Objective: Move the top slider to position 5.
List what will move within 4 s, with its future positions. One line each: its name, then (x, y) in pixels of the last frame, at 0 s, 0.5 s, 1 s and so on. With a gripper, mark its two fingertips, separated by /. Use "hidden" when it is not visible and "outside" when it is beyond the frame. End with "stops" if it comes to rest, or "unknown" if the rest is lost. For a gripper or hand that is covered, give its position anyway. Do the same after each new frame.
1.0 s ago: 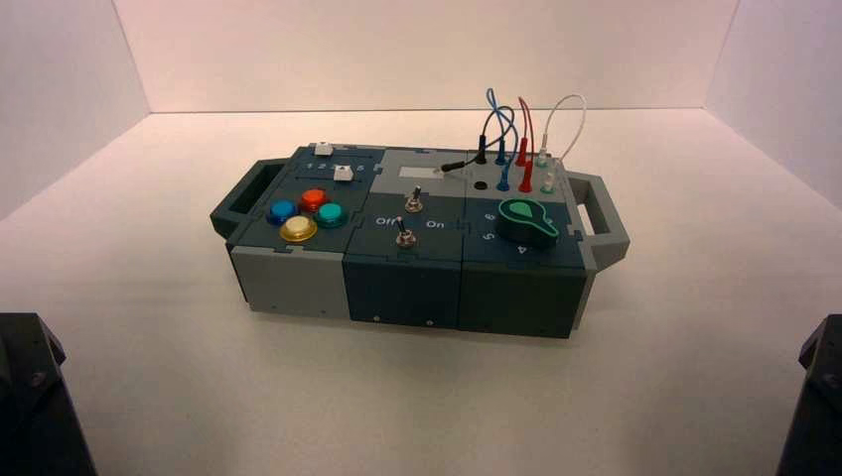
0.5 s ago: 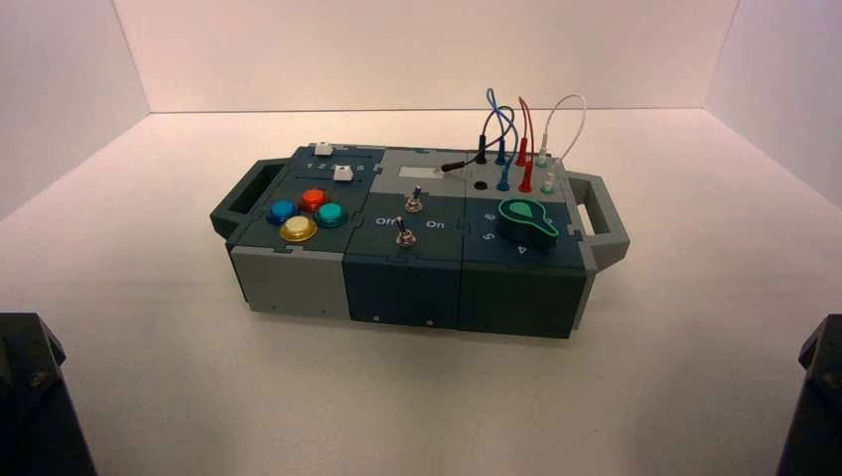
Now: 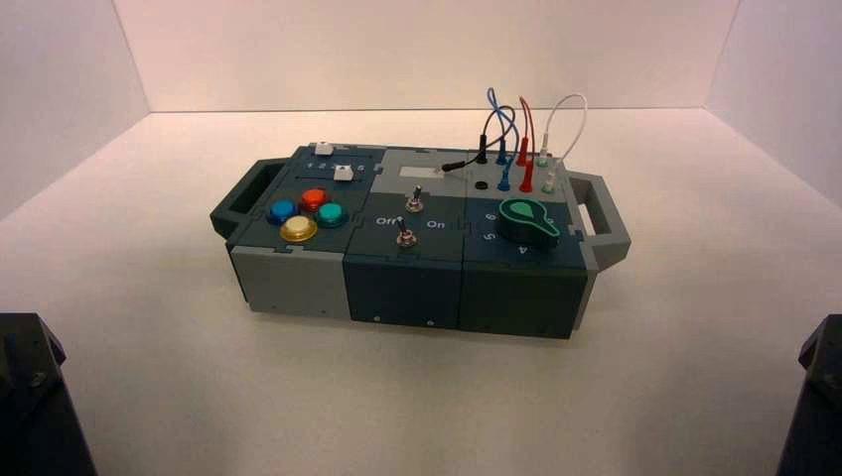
white slider knob: (324, 149) (324, 149) (324, 149) (324, 149) (326, 149) (329, 149) (341, 149) (353, 150) (364, 151)
robot's left gripper: outside outside (270, 68)/(270, 68) (295, 116)/(295, 116) (311, 135)/(311, 135) (325, 141)/(325, 141) (343, 148)/(343, 148) (361, 154)/(361, 154) (339, 134)/(339, 134)
robot's right gripper: outside outside (530, 2)/(530, 2) (499, 47)/(499, 47) (496, 55)/(496, 55) stops

